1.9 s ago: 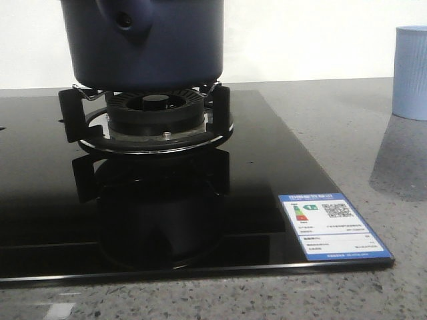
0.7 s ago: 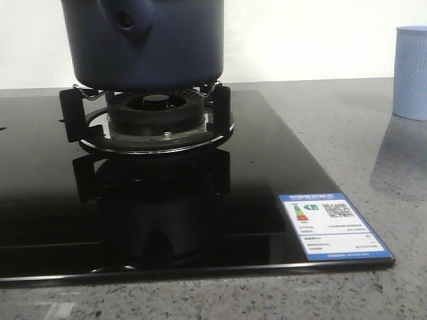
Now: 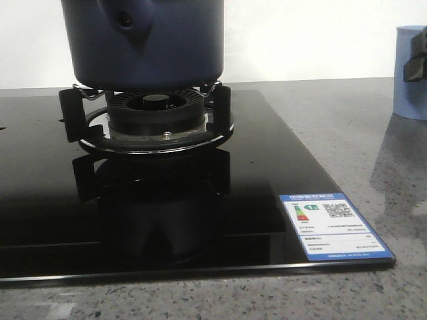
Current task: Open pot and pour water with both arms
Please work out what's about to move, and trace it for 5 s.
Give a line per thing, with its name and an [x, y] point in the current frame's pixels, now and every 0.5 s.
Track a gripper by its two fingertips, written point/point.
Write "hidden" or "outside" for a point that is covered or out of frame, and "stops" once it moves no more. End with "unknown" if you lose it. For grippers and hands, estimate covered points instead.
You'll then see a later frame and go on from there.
light blue ribbed cup: [416, 73] [416, 73] [419, 69] [398, 8] hidden hidden hidden hidden hidden hidden hidden
right gripper: [406, 75]/[426, 73] [385, 88]/[426, 87] [390, 80]/[426, 79] [364, 15]/[417, 7] outside outside outside outside outside outside outside

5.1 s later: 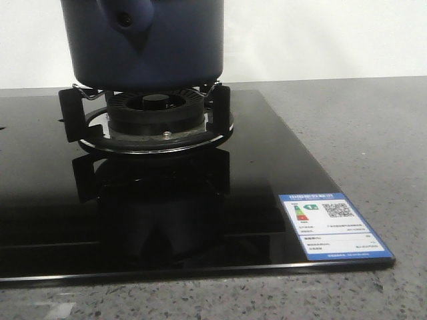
light blue ribbed cup: hidden hidden hidden hidden [416, 14] [411, 48] [408, 70] stops
right gripper: outside outside outside outside [391, 16]/[423, 14] [385, 56]/[417, 52] [380, 82]/[413, 75] [387, 78]/[418, 71] [404, 45]/[426, 39] [412, 9]/[426, 3] outside

